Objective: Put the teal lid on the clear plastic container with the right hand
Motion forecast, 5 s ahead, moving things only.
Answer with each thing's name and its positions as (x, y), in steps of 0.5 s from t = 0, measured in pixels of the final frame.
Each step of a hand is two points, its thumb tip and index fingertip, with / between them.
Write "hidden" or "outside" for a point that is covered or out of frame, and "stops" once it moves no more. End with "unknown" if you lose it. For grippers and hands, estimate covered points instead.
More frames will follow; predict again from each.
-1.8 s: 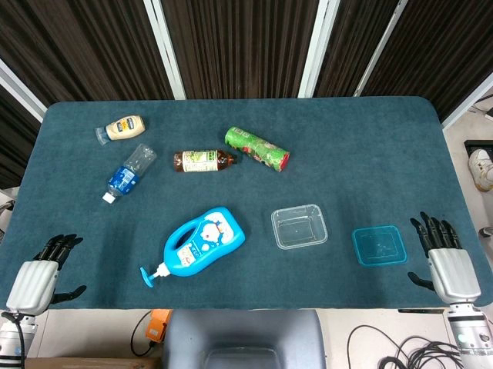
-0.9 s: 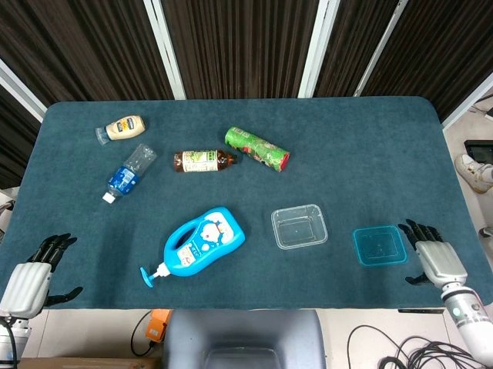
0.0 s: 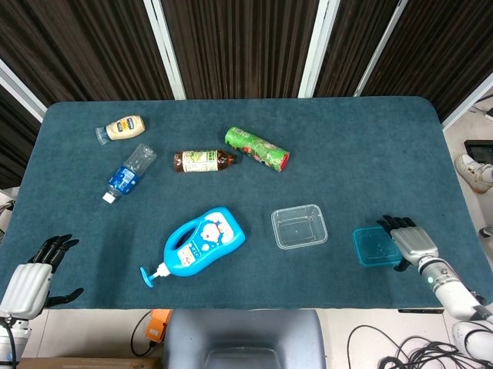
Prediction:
teal lid: (379, 245) (379, 246) (379, 246) (378, 241) (344, 228) (311, 226) (300, 228) (298, 229) (297, 227) stops
right robot hand: (394, 268)/(377, 221) (391, 269)/(371, 222) (388, 268)/(368, 222) (383, 264)/(370, 218) (350, 251)/(334, 204) (321, 247)/(300, 203) (312, 248)/(290, 206) (309, 248)/(288, 207) (309, 246)/(288, 205) (310, 244)/(290, 205) (311, 243)/(291, 211)

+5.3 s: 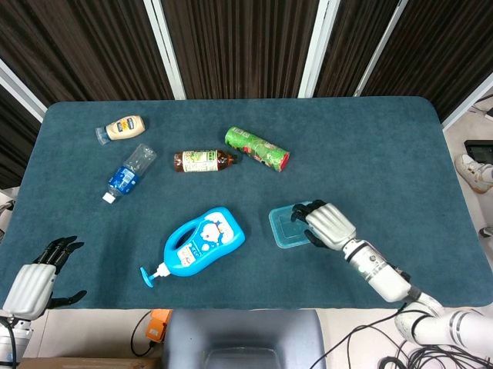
right robot hand: (305, 231)/(293, 221) (299, 233)/(289, 226) (299, 235)/(289, 228) (302, 235)/(292, 229) (300, 239)/(289, 232) (292, 248)/(279, 241) (289, 252)/(277, 245) (290, 253)/(278, 246) (291, 254)/(279, 247) stops

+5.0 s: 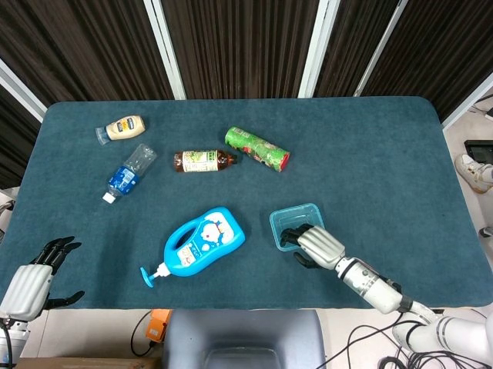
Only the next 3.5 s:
right robot hand: (294, 254)/(282, 246) (295, 243)/(282, 233) (283, 235)/(270, 224) (280, 233)/(267, 222) (283, 235)/(270, 224) (291, 235)/(277, 220) (328, 238)/(312, 205) (396, 260)/(394, 215)

